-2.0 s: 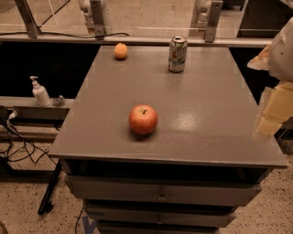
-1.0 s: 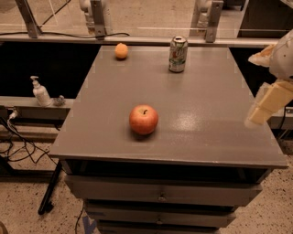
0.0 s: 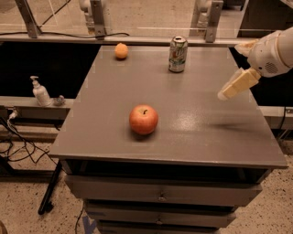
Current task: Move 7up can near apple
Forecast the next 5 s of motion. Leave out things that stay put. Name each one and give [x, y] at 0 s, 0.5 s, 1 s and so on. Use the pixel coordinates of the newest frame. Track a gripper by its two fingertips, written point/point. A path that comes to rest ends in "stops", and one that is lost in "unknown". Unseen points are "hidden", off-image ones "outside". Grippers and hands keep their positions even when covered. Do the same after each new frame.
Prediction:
7up can: [178, 54] [178, 54] [178, 54] [178, 54] [178, 54] [178, 54] [178, 54] [178, 54] [180, 53] [187, 51] [197, 51]
robot gripper: [221, 96]/[236, 47] [211, 93]/[228, 47] [203, 89]/[225, 46] [193, 78]/[220, 44] [184, 71]/[212, 42] [176, 67]/[203, 41] [170, 62]/[190, 42] [171, 57]/[181, 47] [174, 57]/[182, 47] [180, 55]/[188, 44] [190, 56]/[196, 43]

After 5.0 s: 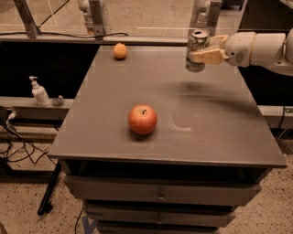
7up can: [197, 51] [198, 61] [194, 67] [190, 69] [185, 75] [181, 83] [178, 91] [175, 101] [173, 109] [171, 115] [170, 114]
robot gripper: [190, 56]/[196, 43] [191, 68]/[198, 53] [187, 73]/[194, 58] [183, 75]/[189, 61] [179, 81]/[185, 66] [175, 89]/[180, 73] [173, 98]/[177, 82] [172, 108]/[175, 89] [170, 119]/[173, 97] [169, 125]/[171, 101] [168, 124]/[170, 100]

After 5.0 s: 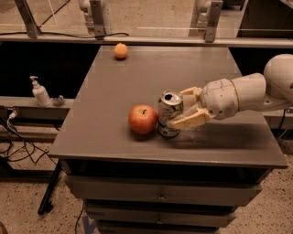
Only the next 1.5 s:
robot gripper: [168, 124]/[170, 100] [174, 132]/[170, 93] [190, 133]/[182, 79] [200, 127]/[194, 71]

